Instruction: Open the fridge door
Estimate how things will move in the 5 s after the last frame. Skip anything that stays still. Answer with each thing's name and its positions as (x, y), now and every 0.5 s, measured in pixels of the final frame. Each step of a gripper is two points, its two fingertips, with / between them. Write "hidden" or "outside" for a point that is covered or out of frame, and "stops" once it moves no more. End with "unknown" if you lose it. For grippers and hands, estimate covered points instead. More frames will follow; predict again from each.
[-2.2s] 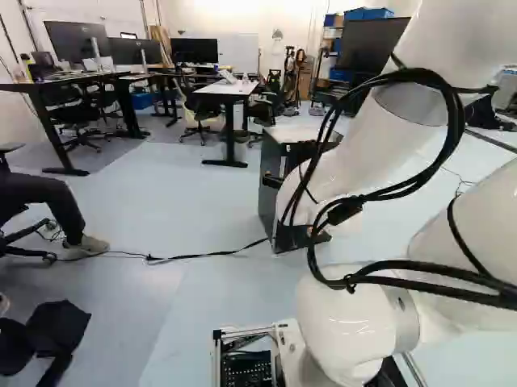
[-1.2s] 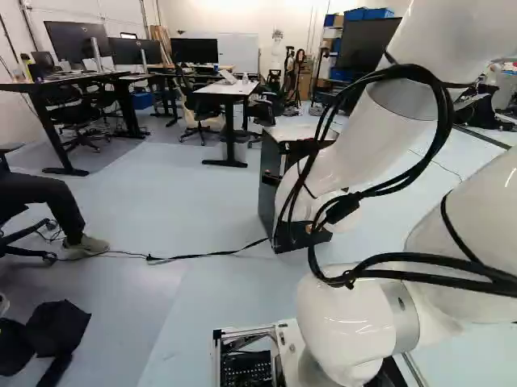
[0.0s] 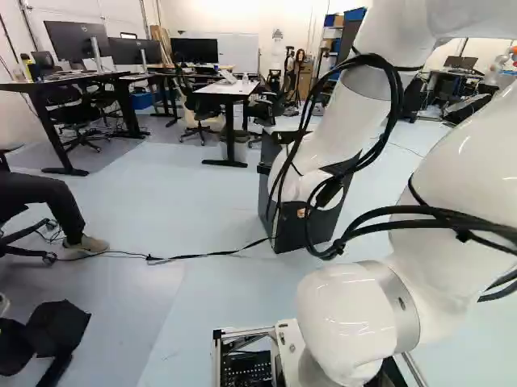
robot gripper: (284, 165)/(313, 165) (278, 160)/(305, 160) (271, 156)/(296, 156) (263, 153)/(287, 153) (260, 155)/(282, 155) (258, 158)/(280, 158) (258, 161)/(279, 161) (259, 164)/(279, 164) (260, 166)/(279, 166) (263, 164)/(282, 164) (269, 163)/(285, 164)

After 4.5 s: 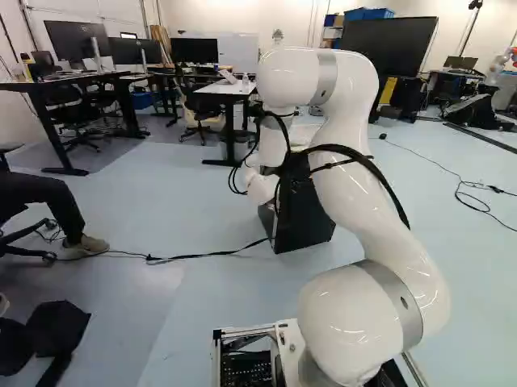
black mini fridge door: (312, 199) (312, 199) (312, 199) (312, 199) (312, 199) (312, 199) (317, 205) (323, 210) (328, 215) (335, 218) (338, 219)
black power cable: (160, 259) (160, 259) (160, 259) (160, 259) (160, 259) (160, 259) (162, 259) (163, 259) (165, 260) (170, 263) (172, 264)
robot gripper: (263, 164)/(282, 164) (269, 163)/(285, 164) (272, 163)/(287, 164) (275, 162)/(288, 164) (279, 162)/(290, 165) (283, 163)/(291, 165) (294, 171)/(300, 175) (306, 178)/(310, 185) (317, 186)/(319, 195) (330, 190)/(330, 199) (335, 190)/(334, 199)

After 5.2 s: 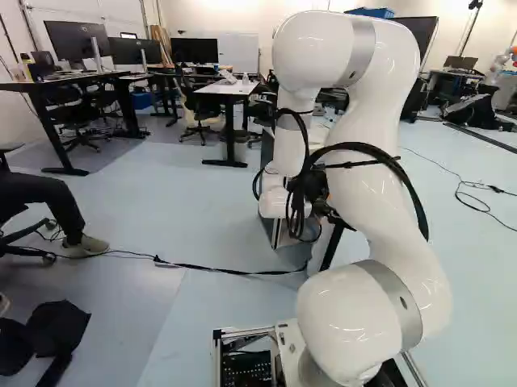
black mini fridge door: (338, 219) (338, 219) (338, 219) (346, 220) (355, 221) (362, 221) (365, 221) stops
black power cable: (172, 264) (172, 264) (172, 264) (178, 266) (183, 268) (187, 269) (191, 270) stops
robot gripper: (336, 190)/(335, 199) (338, 189)/(338, 198) (341, 187)/(340, 196) (357, 184)/(356, 193) (372, 182)/(372, 191) (382, 180)/(381, 189) (385, 181)/(384, 190) (379, 185)/(378, 194) (374, 181)/(373, 190) (378, 176)/(377, 185) (387, 172)/(386, 181)

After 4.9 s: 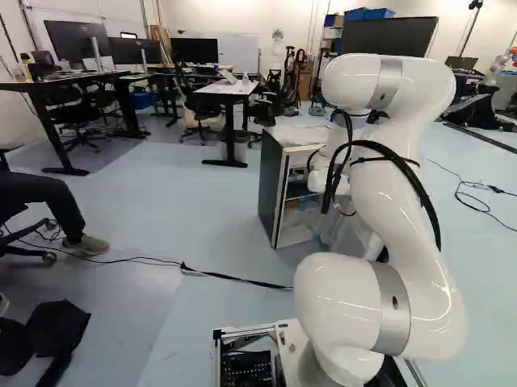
black mini fridge door: (367, 221) (373, 219) (380, 218) stops
black power cable: (193, 271) (195, 271) (201, 274) stops
robot gripper: (385, 173)/(385, 181) (393, 169)/(393, 178) (402, 166)/(402, 175) (403, 166)/(402, 175) (394, 169)/(395, 178) (384, 170)/(387, 178) (374, 170)/(379, 177) (366, 170)/(373, 176) (361, 169)/(369, 175) (351, 167)/(361, 172) (339, 165)/(350, 169)

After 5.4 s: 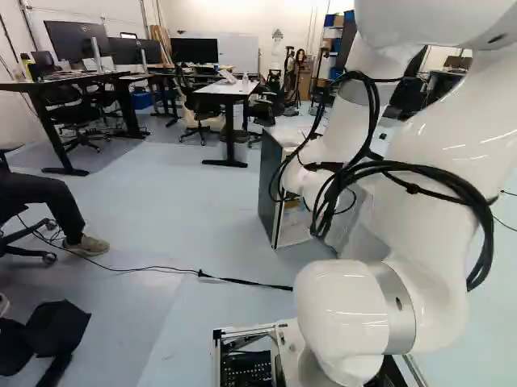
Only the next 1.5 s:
robot gripper: (327, 166)/(338, 169) (316, 171)/(328, 173) (309, 176)/(321, 177) (306, 178)/(318, 179)

